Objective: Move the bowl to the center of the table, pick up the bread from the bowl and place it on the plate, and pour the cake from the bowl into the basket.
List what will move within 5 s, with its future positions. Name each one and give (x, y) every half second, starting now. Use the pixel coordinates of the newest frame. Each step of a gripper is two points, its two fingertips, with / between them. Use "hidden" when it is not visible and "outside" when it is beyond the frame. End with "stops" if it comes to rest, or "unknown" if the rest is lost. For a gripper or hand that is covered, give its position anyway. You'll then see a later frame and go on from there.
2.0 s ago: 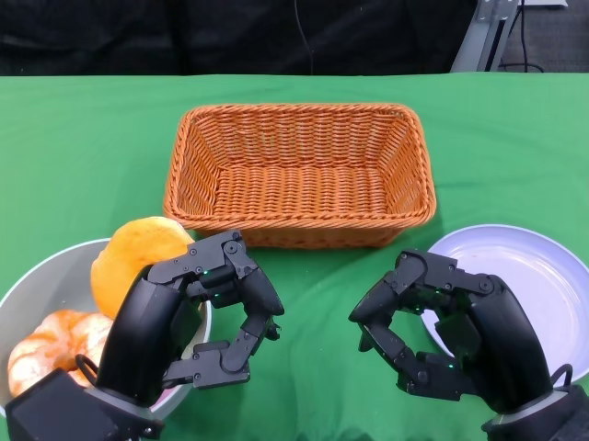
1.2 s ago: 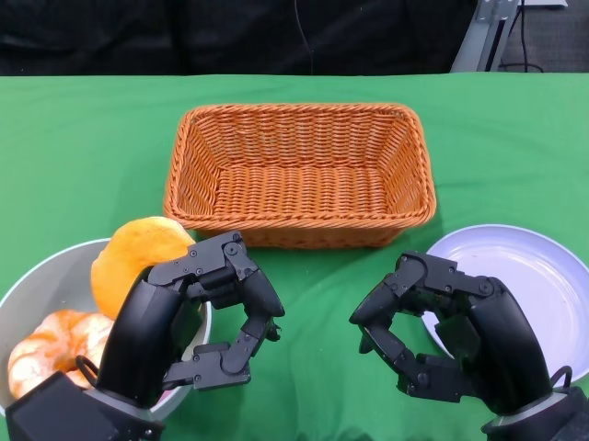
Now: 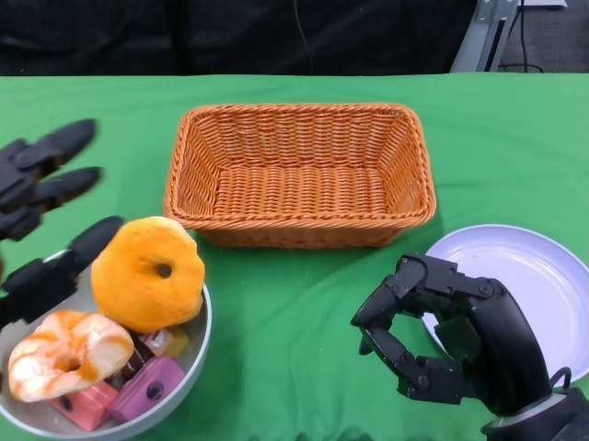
grey bowl: (98, 340) (98, 340) (98, 340) (98, 340) (98, 340) (98, 340) (100, 340) (110, 338) (131, 334) (153, 332) (168, 330)
orange ring bread: (148, 274) (148, 274) (148, 274) (148, 274) (148, 274) (148, 274) (150, 274) (157, 271) (173, 266) (188, 260) (199, 257)
striped ring bread: (70, 355) (70, 355) (70, 355) (72, 356) (74, 358) (77, 361) (85, 366) (99, 369) (122, 366) (150, 366) (166, 365)
pink cake slice: (147, 389) (147, 389) (147, 389) (147, 389) (147, 389) (147, 389) (149, 388) (160, 385) (184, 378) (211, 370) (226, 367)
red cake slice: (83, 402) (83, 402) (83, 402) (83, 402) (83, 402) (83, 402) (85, 402) (96, 401) (119, 396) (148, 392) (166, 391)
yellow cake slice: (163, 338) (163, 338) (163, 338) (163, 338) (163, 338) (163, 338) (165, 338) (173, 334) (190, 326) (208, 320) (219, 317)
chocolate cake slice: (124, 354) (124, 354) (124, 354) (124, 354) (124, 354) (124, 354) (126, 353) (135, 349) (153, 341) (171, 335) (182, 333)
left gripper: (121, 220)/(96, 124) (67, 260)/(56, 188) (13, 300)/(17, 252) (14, 305)/(16, 267) (29, 301)/(24, 270) (44, 297)/(32, 272) (55, 298)/(46, 280) (67, 299)/(63, 285) (82, 299)/(86, 282) (108, 309)/(114, 290) (122, 315)/(130, 289)

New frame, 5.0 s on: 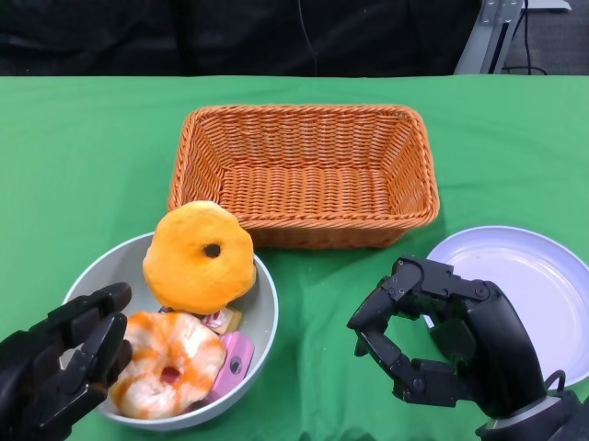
grey bowl: (168, 330) (168, 330) (166, 330) (167, 330) (166, 331) (163, 331) (170, 329) (184, 327) (195, 331) (209, 334) (225, 336)
orange ring bread: (199, 257) (198, 257) (197, 257) (198, 257) (197, 257) (191, 256) (197, 254) (210, 254) (218, 256) (230, 258) (245, 260)
striped ring bread: (166, 365) (162, 365) (159, 365) (160, 365) (158, 366) (156, 367) (163, 364) (176, 363) (189, 367) (204, 370) (220, 372)
pink cake slice: (226, 367) (226, 367) (225, 367) (225, 367) (224, 368) (223, 366) (228, 365) (238, 365) (251, 366) (266, 367) (283, 368)
red cake slice: (166, 391) (166, 391) (166, 391) (166, 391) (165, 392) (164, 393) (171, 392) (183, 391) (197, 395) (213, 397) (229, 400)
yellow cake slice: (219, 317) (218, 317) (217, 317) (218, 317) (217, 318) (214, 315) (217, 313) (224, 314) (236, 315) (250, 317) (265, 319)
chocolate cake slice: (182, 333) (182, 333) (180, 333) (181, 333) (180, 334) (178, 333) (181, 331) (188, 330) (200, 333) (214, 335) (230, 336)
left gripper: (122, 315)/(130, 289) (97, 297)/(105, 255) (72, 278)/(57, 209) (84, 290)/(62, 228) (94, 297)/(67, 247) (99, 301)/(78, 263) (109, 296)/(94, 262) (119, 288)/(108, 255) (131, 295)/(116, 266) (145, 298)/(127, 274) (162, 298)/(140, 279)

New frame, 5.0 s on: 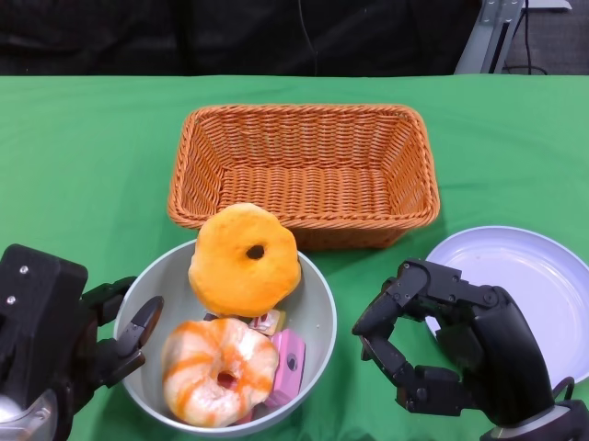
grey bowl: (225, 336) (239, 337) (252, 338) (261, 338) (271, 338) (284, 337) (292, 339) stops
orange ring bread: (245, 260) (258, 261) (269, 262) (277, 263) (286, 264) (301, 264) (307, 265) stops
striped ring bread: (220, 372) (233, 373) (245, 375) (253, 376) (263, 377) (273, 376) (282, 379) stops
pink cake slice: (283, 368) (296, 370) (308, 370) (317, 371) (325, 372) (335, 374) (343, 375) stops
red cake slice: (229, 400) (243, 401) (256, 402) (265, 403) (274, 404) (284, 404) (293, 406) stops
yellow cake slice: (265, 319) (278, 320) (289, 321) (297, 321) (305, 322) (315, 323) (322, 325) stops
chocolate cake slice: (230, 336) (243, 337) (255, 338) (263, 339) (271, 340) (281, 339) (288, 341) stops
left gripper: (162, 298)/(140, 279) (176, 301)/(154, 278) (188, 306)/(165, 280) (196, 309)/(174, 281) (204, 311)/(183, 281) (216, 306)/(199, 272) (221, 311)/(207, 275) (221, 308)/(203, 262) (206, 283)/(180, 217) (183, 270)/(159, 203) (175, 290)/(164, 246)
right gripper: (364, 334)/(352, 332) (366, 334)/(354, 331) (367, 333)/(355, 330) (386, 303)/(377, 299) (394, 287)/(385, 283) (394, 287)/(386, 282) (393, 287)/(385, 282) (392, 289)/(384, 284) (391, 293)/(383, 288) (390, 298)/(381, 294) (387, 311)/(376, 304)

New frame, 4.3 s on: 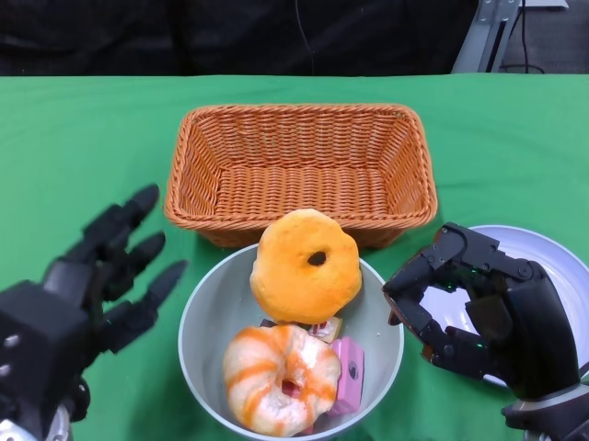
left gripper: (186, 262)/(156, 186) (178, 282)/(162, 229) (170, 302)/(167, 271) (162, 322)/(172, 313) (168, 322)/(177, 314) (172, 321)/(181, 313) (173, 322)/(186, 315) (174, 323)/(190, 317) (177, 325)/(194, 319) (181, 329)/(196, 322) (185, 331)/(200, 325)
right gripper: (391, 293)/(383, 289) (388, 306)/(378, 300) (385, 319)/(372, 310) (382, 332)/(367, 321) (353, 372)/(320, 269) (337, 371)/(306, 227) (334, 351)/(296, 217) (333, 335)/(286, 212) (334, 335)/(278, 224) (334, 322)/(276, 227) (331, 315)/(270, 228)

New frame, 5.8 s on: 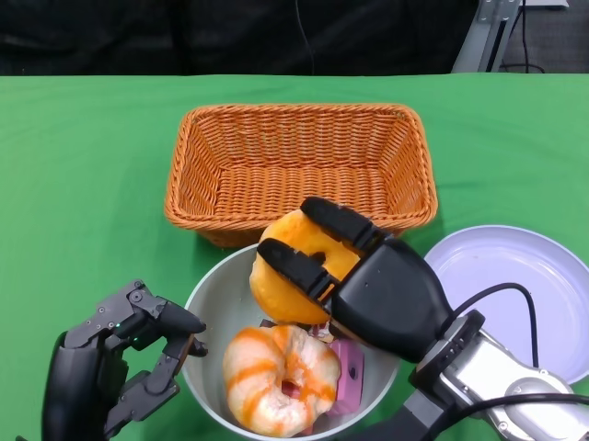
grey bowl: (292, 341) (291, 337) (290, 335) (289, 335) (288, 333) stops
orange ring bread: (306, 266) (301, 263) (295, 264) (288, 266) (277, 259) (265, 252) (260, 249) (265, 255) (276, 275) (287, 291) (297, 294)
pink cake slice: (343, 376) (343, 372) (343, 367) (342, 366) (342, 361) (342, 356) stops
red cake slice: (293, 407) (295, 400) (298, 396) (298, 396) (299, 393) (300, 390) stops
yellow cake slice: (322, 325) (318, 322) (313, 319) (307, 318) (300, 314) (294, 309) (290, 307) (290, 308) hidden hidden (290, 308)
chocolate cake slice: (288, 342) (287, 339) (285, 339) (282, 340) (281, 338) stops
right gripper: (328, 322)/(258, 246) (318, 310)/(252, 248) (312, 306)/(248, 252) (305, 306)/(249, 259) (292, 302)/(244, 263) (279, 298)/(240, 268) (273, 299)/(239, 273) (278, 306)/(245, 280) (284, 312)/(254, 291) (290, 322)/(260, 300) (299, 343)/(259, 301)

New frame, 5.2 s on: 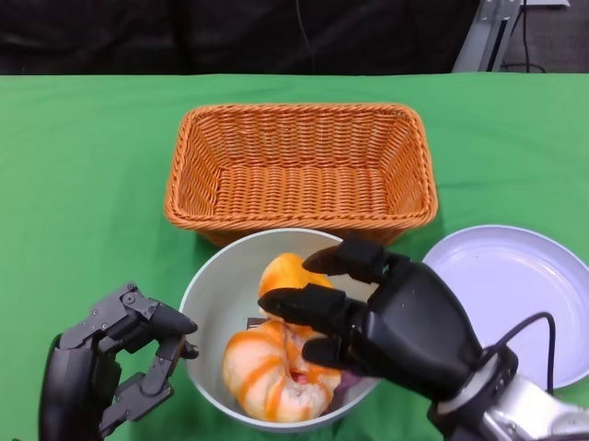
orange ring bread: (301, 295) (301, 295) (301, 295) (301, 295) (301, 295) (301, 295) (301, 292) (302, 286) (303, 283) (304, 285) (307, 286)
right gripper: (303, 351)/(259, 301) (294, 365)/(248, 273) (291, 338)/(257, 247) (293, 340)/(264, 240) (289, 349)/(267, 242) (286, 362)/(270, 253) (294, 361)/(278, 250) (295, 349)/(279, 239) (293, 339)/(281, 235) (294, 331)/(281, 235) (297, 334)/(282, 241)

